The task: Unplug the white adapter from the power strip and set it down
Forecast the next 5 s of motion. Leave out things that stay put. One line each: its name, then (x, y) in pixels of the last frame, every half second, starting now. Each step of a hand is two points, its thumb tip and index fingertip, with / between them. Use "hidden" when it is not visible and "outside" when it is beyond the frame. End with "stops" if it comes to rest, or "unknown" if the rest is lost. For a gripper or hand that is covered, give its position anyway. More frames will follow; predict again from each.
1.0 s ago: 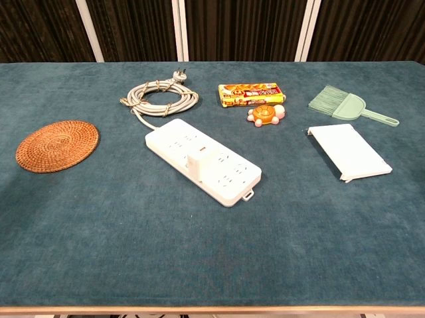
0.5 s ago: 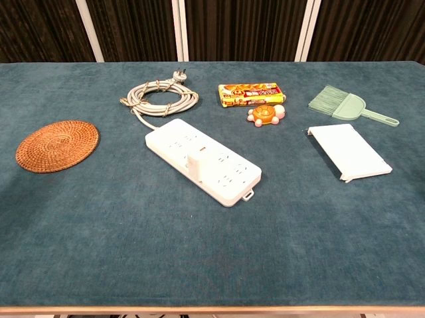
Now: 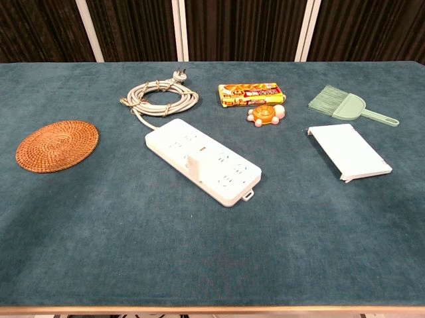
left robot hand: outside outside (120, 126)/(171, 29) (164, 142)/(218, 56) (191, 158)/(240, 85) (191, 161)/(233, 106) (195, 172)/(234, 122) (193, 177)/(230, 132) (193, 183)/(225, 146) (198, 180)/(225, 149) (199, 179)/(225, 149)
right robot hand: outside (375, 202)/(317, 153) (297, 224)/(246, 182) (271, 223)/(225, 185) (263, 224)/(219, 188) (265, 226)/(222, 191) (264, 225)/(222, 193) (267, 225)/(225, 193) (271, 225)/(229, 192) (273, 225)/(231, 192) (276, 224)/(233, 191)

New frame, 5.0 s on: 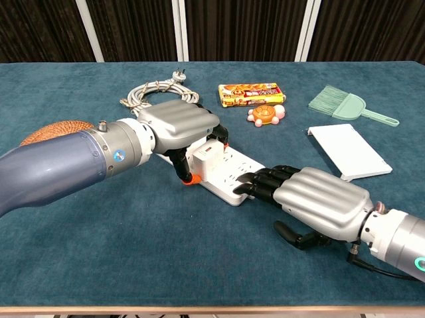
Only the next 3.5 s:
white adapter: (209, 160) (209, 160) (212, 157) (216, 154) (220, 151) (224, 100) (173, 134) (133, 177)
left robot hand: (199, 179)/(225, 149) (200, 180)/(226, 148) (203, 177)/(230, 144) (205, 174)/(232, 139) (209, 170)/(236, 134) (216, 124)/(240, 82) (155, 125)/(182, 80) (84, 139)/(113, 82)
right robot hand: (276, 224)/(233, 191) (278, 225)/(235, 191) (280, 225)/(237, 191) (279, 225)/(237, 191) (278, 226)/(236, 191) (274, 219)/(236, 193) (316, 152)/(276, 111) outside

